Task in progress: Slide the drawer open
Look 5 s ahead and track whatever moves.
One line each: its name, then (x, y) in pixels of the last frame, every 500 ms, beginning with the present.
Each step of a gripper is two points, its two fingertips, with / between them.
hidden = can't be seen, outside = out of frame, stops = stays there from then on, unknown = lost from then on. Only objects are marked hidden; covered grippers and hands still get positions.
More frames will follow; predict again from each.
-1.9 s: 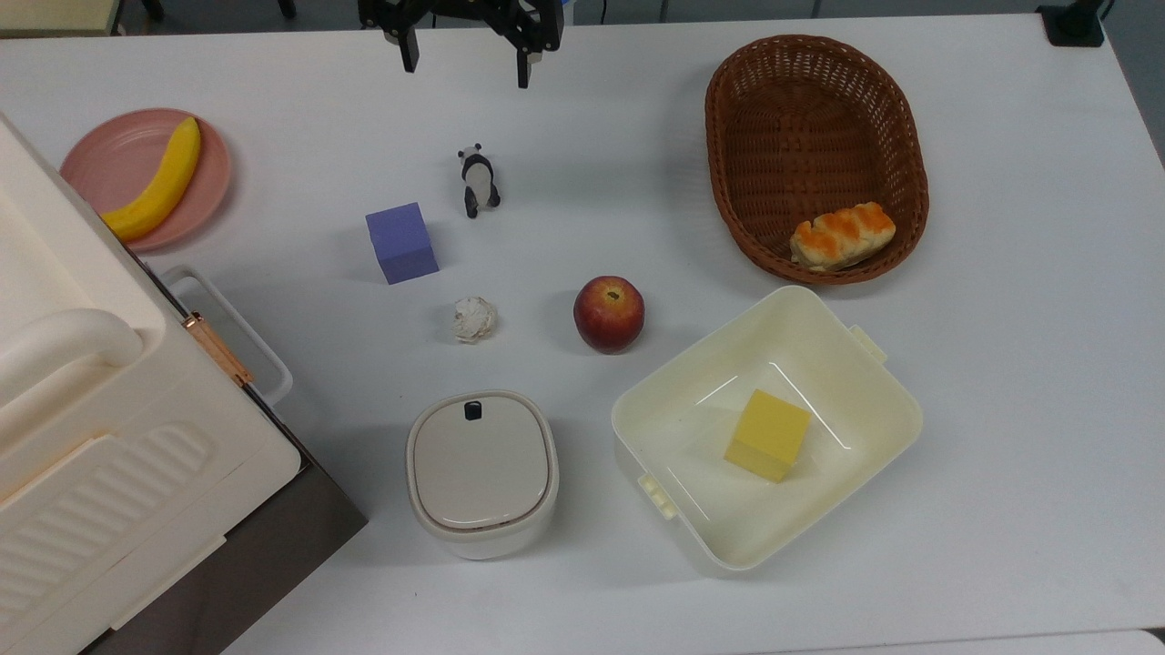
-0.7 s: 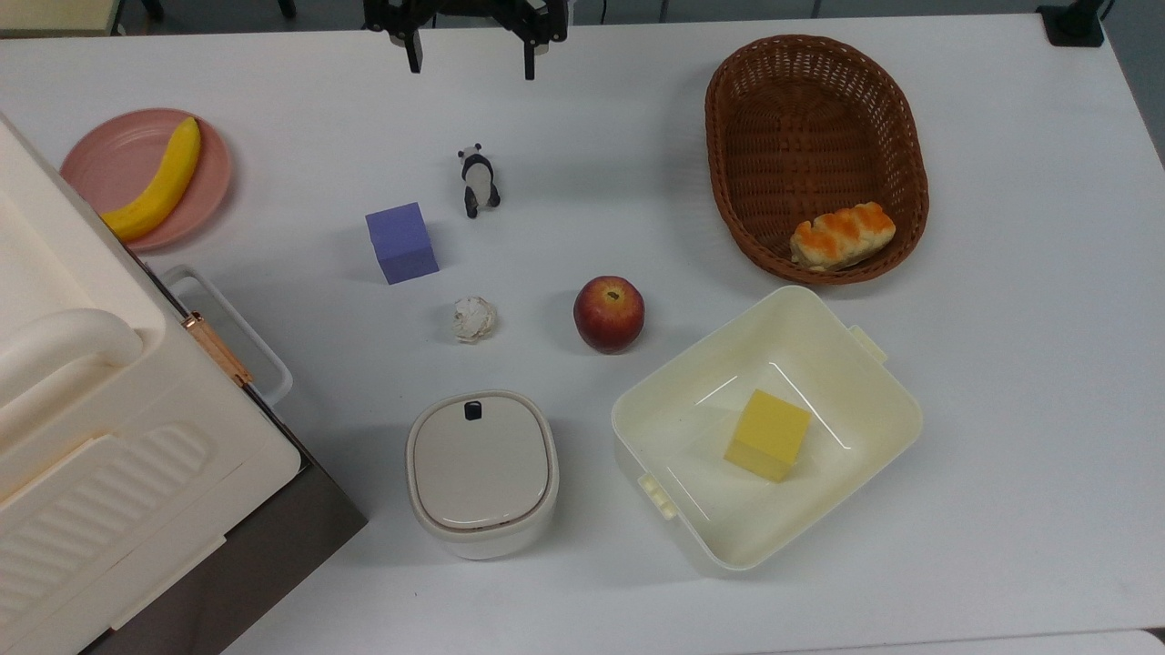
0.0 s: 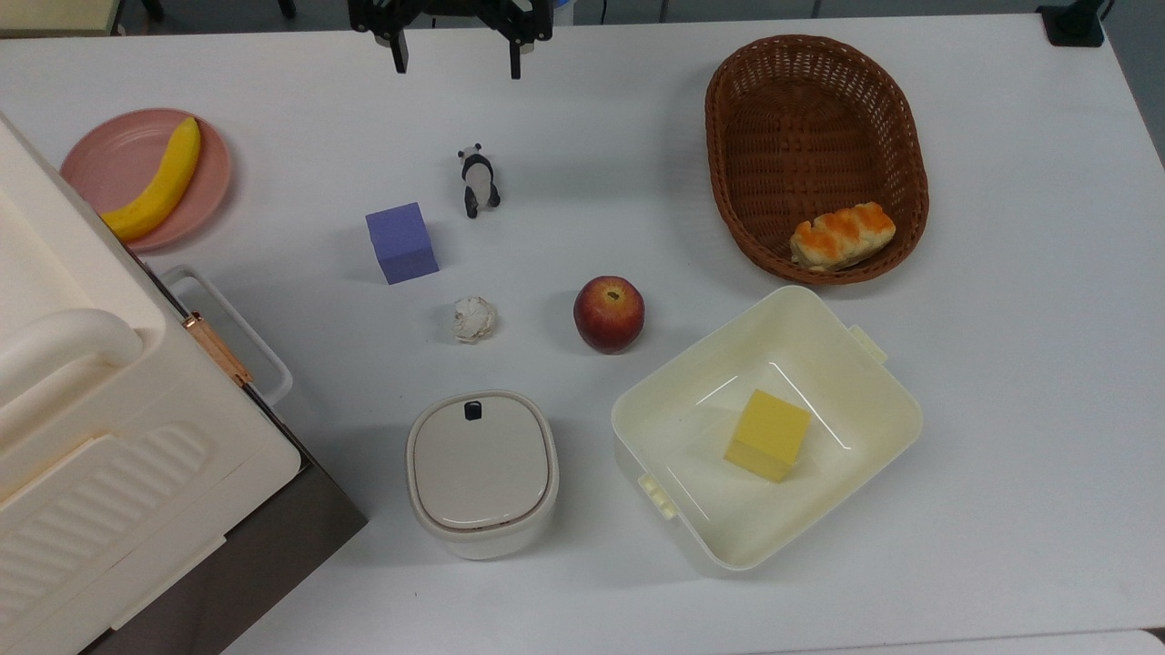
gripper: (407, 66)/(511, 71) (328, 116)/(435, 98) (275, 224)/(380, 209) (227, 233)/(329, 211) (235, 268)/(331, 243) (215, 276)/(310, 252) (206, 295)/(303, 270) (207, 303)/(303, 278) stops

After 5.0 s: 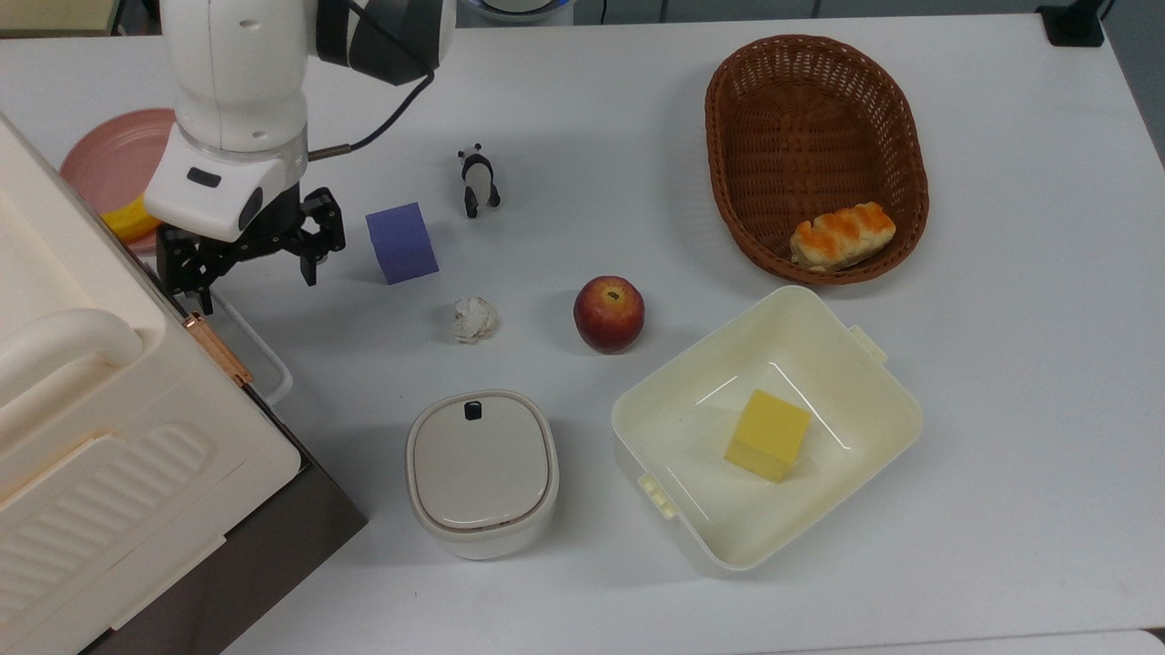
gripper: (210, 307)/(305, 282) (211, 315)/(306, 290) (211, 315)/(306, 290) (212, 316)/(306, 290) (212, 316)/(306, 291) (212, 316)/(305, 291) (213, 320)/(294, 299) stops

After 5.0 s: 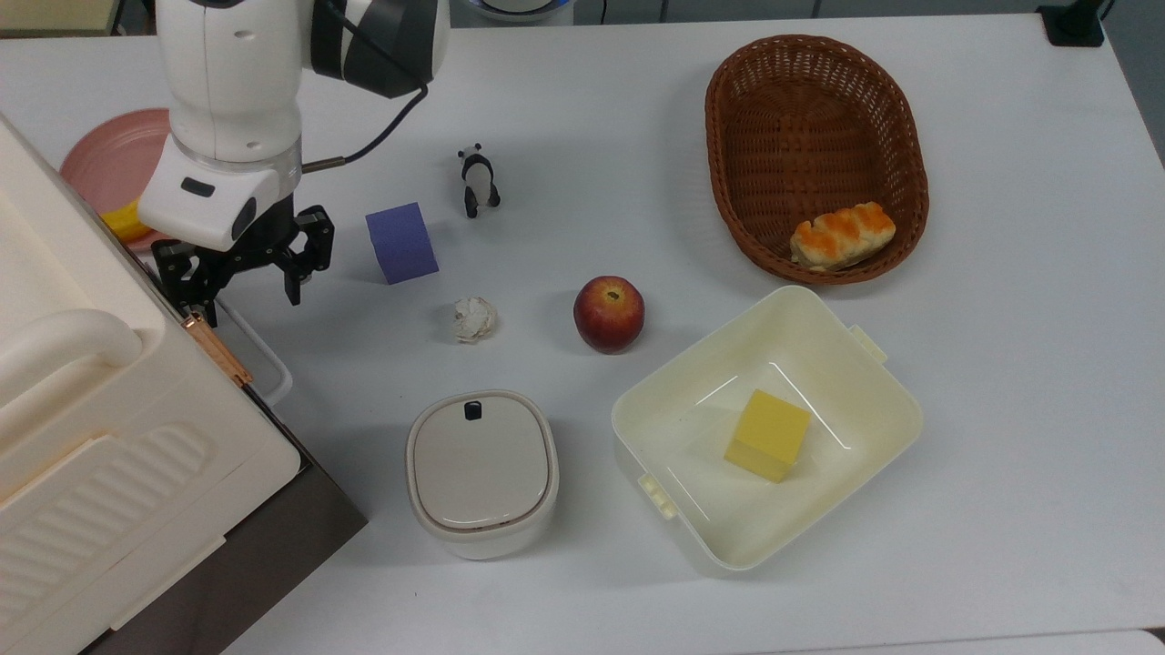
gripper: (213, 320)/(289, 300) (213, 320)/(287, 301) (213, 320)/(286, 301) (213, 321)/(280, 304) (215, 321)/(278, 306) (214, 321)/(272, 307) (221, 321)/(266, 310) (224, 321)/(262, 311) (234, 320)/(251, 316) stops

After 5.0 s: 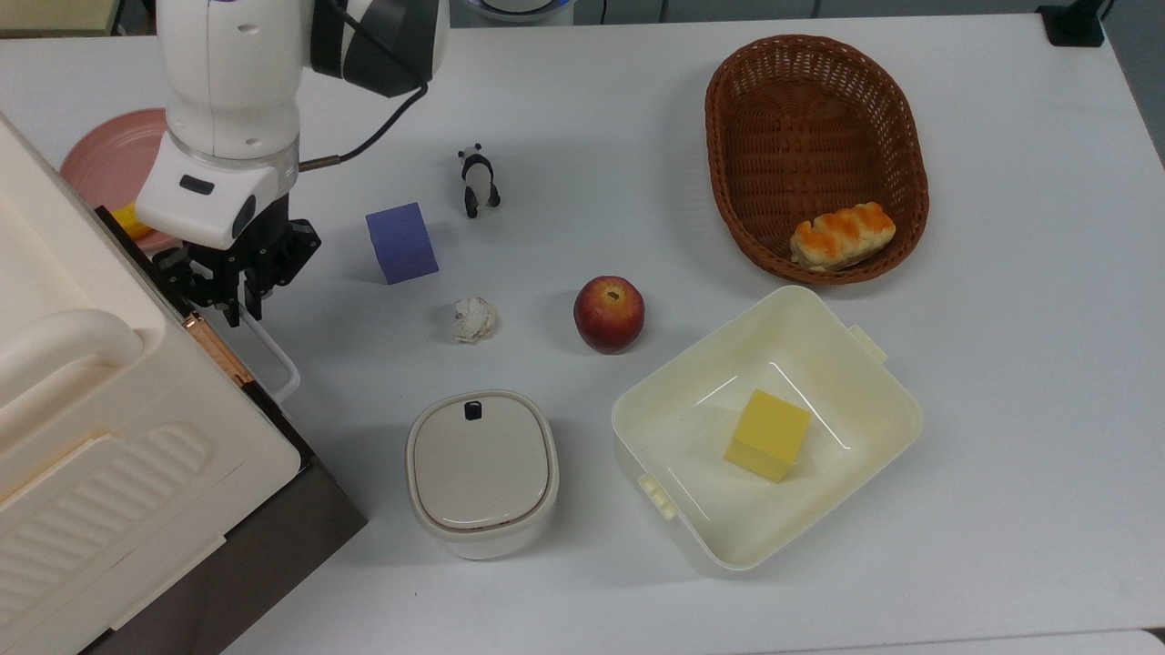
wooden drawer with white handle: (127, 395) (127, 395) (135, 389) (146, 381) (160, 371) (174, 361) (192, 349) (208, 339) (220, 334) (225, 333) (229, 330)
gripper: (235, 320)/(250, 316) (235, 320)/(251, 316) (241, 316)/(257, 311) (253, 307)/(269, 303) (269, 297)/(284, 292) (283, 288)/(297, 283) (307, 275)/(320, 270) (319, 268)/(331, 263) (333, 263)/(344, 258) (338, 261)/(348, 257) (347, 265)/(364, 258)

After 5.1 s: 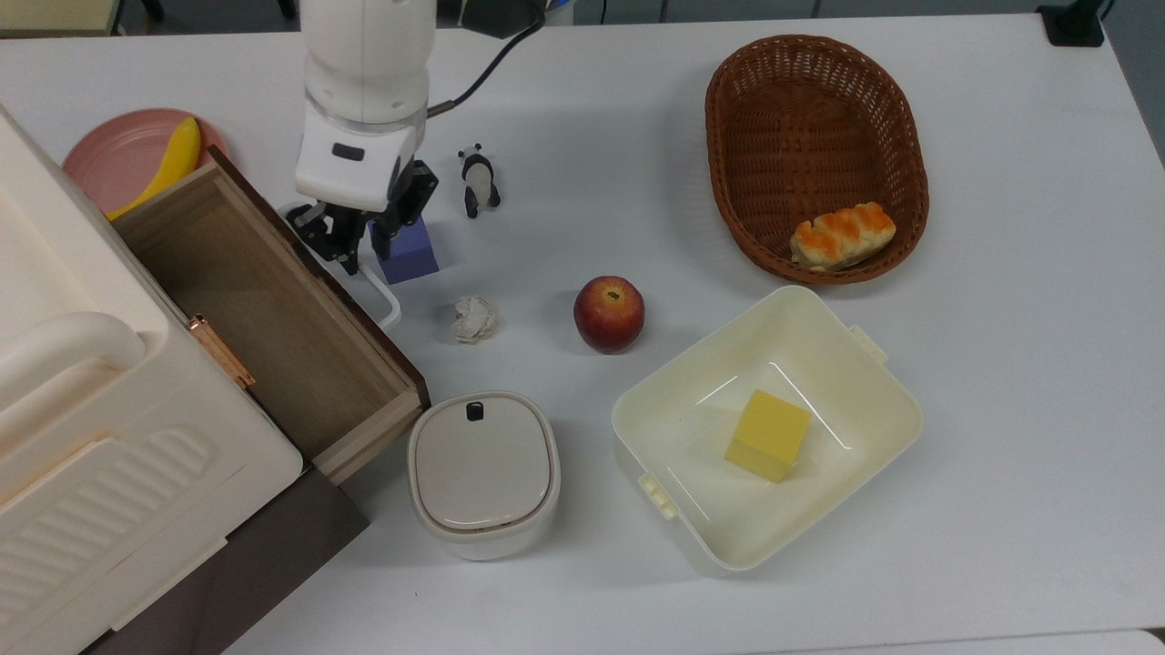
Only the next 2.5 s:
gripper: (351, 268)/(378, 256) (337, 271)/(414, 238) (369, 255)/(449, 219) (454, 204)/(540, 175) (441, 147)/(543, 148) (389, 58)/(491, 64)

